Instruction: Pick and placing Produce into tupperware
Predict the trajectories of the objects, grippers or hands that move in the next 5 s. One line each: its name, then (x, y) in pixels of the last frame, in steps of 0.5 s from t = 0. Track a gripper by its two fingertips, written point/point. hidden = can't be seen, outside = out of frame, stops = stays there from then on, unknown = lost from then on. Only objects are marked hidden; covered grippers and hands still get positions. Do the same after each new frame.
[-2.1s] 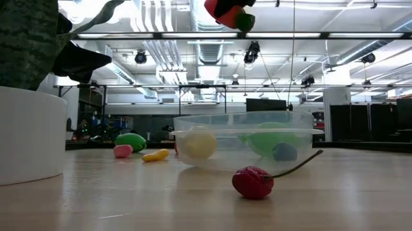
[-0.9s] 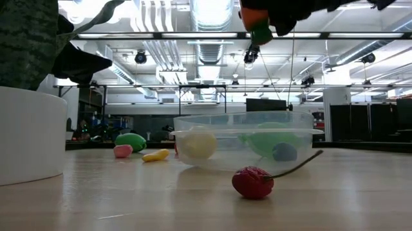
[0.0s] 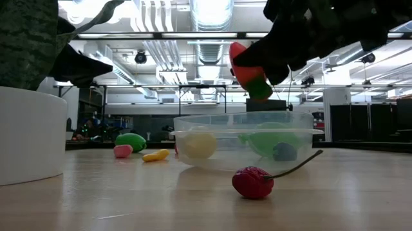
orange toy carrot: (250, 71) (255, 76) (251, 92) (250, 113) (256, 136) (262, 145) stops
robot's left gripper: (110, 71)/(110, 71) (110, 72)/(110, 72) (110, 72)/(110, 72) (110, 73)/(110, 73) (110, 73)/(110, 73) (110, 73)/(110, 73) (110, 73)/(110, 73) (110, 73)/(110, 73) (110, 73)/(110, 73) (110, 78)/(110, 78) (110, 87)/(110, 87)
robot's right gripper: (232, 63)/(231, 71) (237, 70)/(234, 79) (233, 88)/(230, 96) (231, 124)/(228, 127) (235, 125)/(231, 127) (235, 125)/(231, 127) (222, 66)/(219, 77) outside outside (237, 14)/(234, 58) (281, 128)/(269, 123)

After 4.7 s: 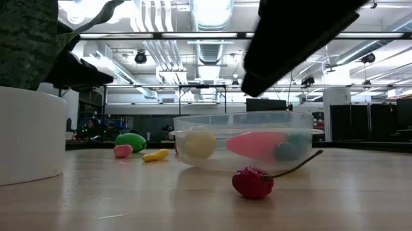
dark red cherry with stem: (255, 182) (255, 182) (255, 182) (255, 182) (250, 173) (237, 150) (224, 128) (217, 111) (221, 104) (222, 114) (223, 122)
robot's right gripper: (254, 70)/(248, 88) (299, 145)/(286, 135) (304, 170)/(293, 154) (305, 180)/(294, 164) (301, 184)/(295, 176) (302, 184)/(301, 184) (285, 162)/(285, 162) (259, 87)/(259, 87) (247, 91)/(248, 91) (238, 108)/(238, 108) (238, 115)/(238, 115)

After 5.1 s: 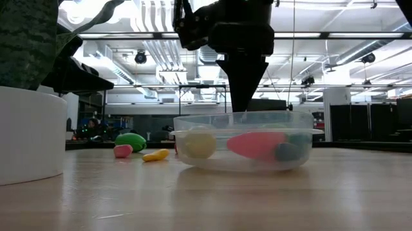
dark red cherry with stem: (223, 123) (239, 150) stops
robot's left gripper: (111, 86)/(111, 86) (111, 86)/(111, 86) (113, 75)/(113, 75) (113, 77)/(113, 77) (113, 76)/(113, 76) (116, 18)/(116, 18) (144, 26)/(142, 23) (151, 27)/(149, 33) (150, 19)/(151, 29) (141, 68)/(134, 71) (140, 99)/(131, 104)
robot's right gripper: (238, 115)/(238, 115) (228, 110)/(230, 107) outside outside outside outside outside (281, 0)/(278, 2) (281, 3)/(279, 5) (281, 3)/(279, 5) (283, 14)/(280, 16)

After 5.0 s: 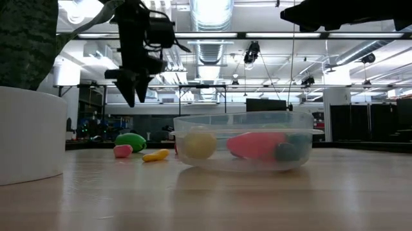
green toy vegetable: (130, 142) (130, 142) (130, 142) (131, 141) (131, 139) (132, 137) (154, 118) (191, 87) (218, 64) (230, 73) (232, 91)
robot's left gripper: (140, 99)/(131, 104) (140, 116)/(126, 120) (136, 136)/(120, 139) (132, 148)/(115, 151) (131, 149)/(119, 152) (131, 148)/(121, 150) (143, 127)/(134, 130) (195, 98)/(187, 102) (243, 60)/(235, 57) (249, 78)/(241, 75) (254, 108)/(247, 107)
robot's right gripper: (283, 14)/(280, 16) (283, 19)/(281, 20) (284, 22)/(281, 23) stops

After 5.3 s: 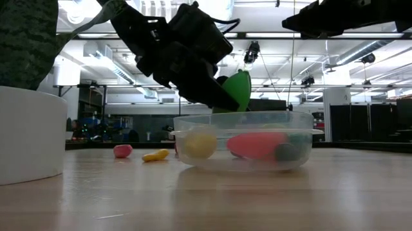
green toy vegetable: (232, 98) (232, 109) (235, 134) (235, 144) stops
red toy strawberry: (183, 148) (183, 148) (183, 148) (183, 148) (183, 148) hidden hidden hidden hidden hidden (224, 89)
robot's left gripper: (252, 112)/(244, 109) (251, 113)/(243, 109) (252, 111)/(242, 105) (229, 90)/(220, 90) (195, 114)/(187, 117) (188, 140)/(181, 145) (186, 146)/(179, 153) (185, 148)/(181, 151) (186, 145)/(183, 148) (208, 122)/(205, 124) (231, 98)/(225, 100)

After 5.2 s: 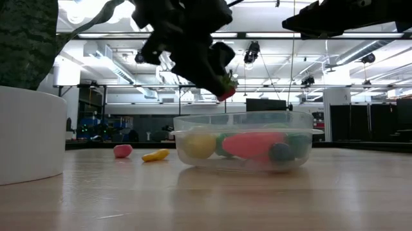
red toy strawberry: (224, 89) (223, 103) (222, 120) (222, 142) stops
robot's left gripper: (235, 92)/(229, 93) (236, 103)/(228, 103) (236, 118)/(224, 119) (236, 116)/(224, 117) (204, 112)/(194, 116) (157, 128)/(150, 129) (136, 143)/(127, 146) (131, 151)/(123, 153) (127, 158)/(118, 161) (123, 159)/(120, 160) (138, 153)/(136, 153)

